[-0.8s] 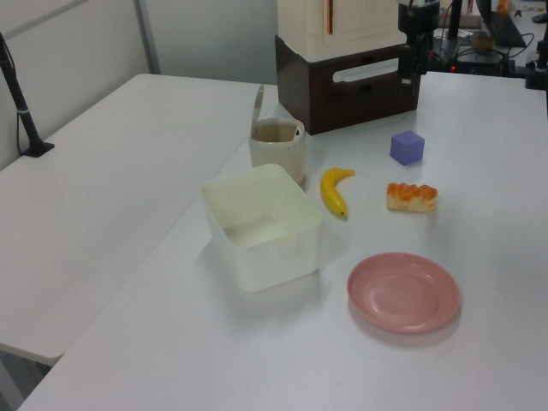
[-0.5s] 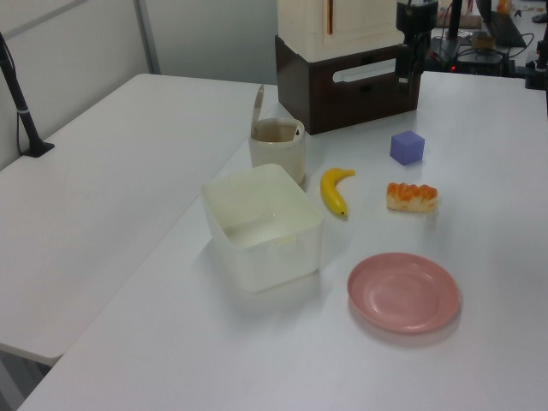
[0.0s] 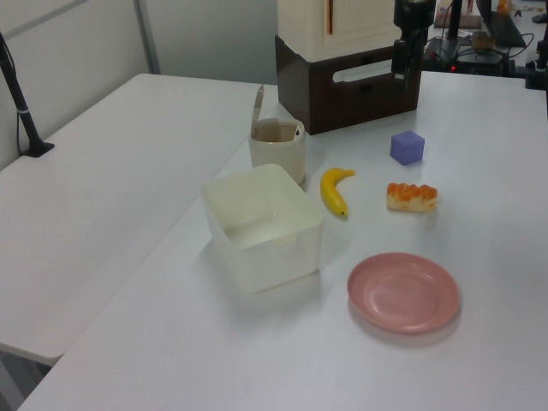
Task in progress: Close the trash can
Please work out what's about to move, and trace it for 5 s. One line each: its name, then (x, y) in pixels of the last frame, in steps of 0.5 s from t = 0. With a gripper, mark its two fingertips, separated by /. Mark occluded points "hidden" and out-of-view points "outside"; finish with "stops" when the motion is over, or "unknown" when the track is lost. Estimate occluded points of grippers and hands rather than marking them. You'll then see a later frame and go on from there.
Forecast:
gripper: (409, 72)/(394, 89) (403, 75)/(388, 92) (390, 90)/(384, 99) (337, 86)/(337, 86) (284, 67)/(284, 67) (258, 63)/(258, 63) (257, 72)/(257, 72) (259, 79)/(259, 79) (259, 79)/(259, 79) (257, 83)/(257, 83) (250, 77)/(250, 77)

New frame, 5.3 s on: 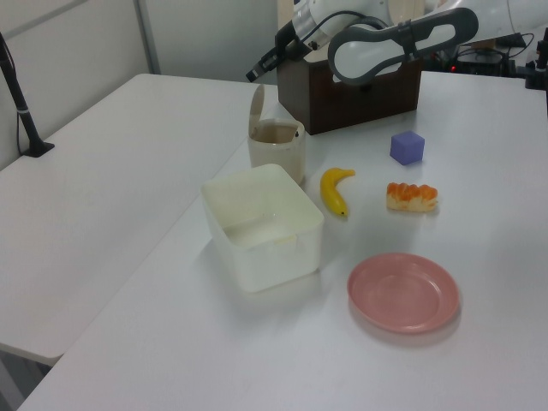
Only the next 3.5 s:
cream trash can lid: (256, 110) (258, 110) (261, 112) (272, 125) (277, 131) stops
gripper: (249, 76)/(249, 76) (252, 85)/(251, 85) (261, 86)/(261, 86) (277, 125)/(277, 125) (277, 126)/(277, 126) (303, 106)/(301, 108) (378, 85)/(364, 98) (402, 67)/(386, 82)

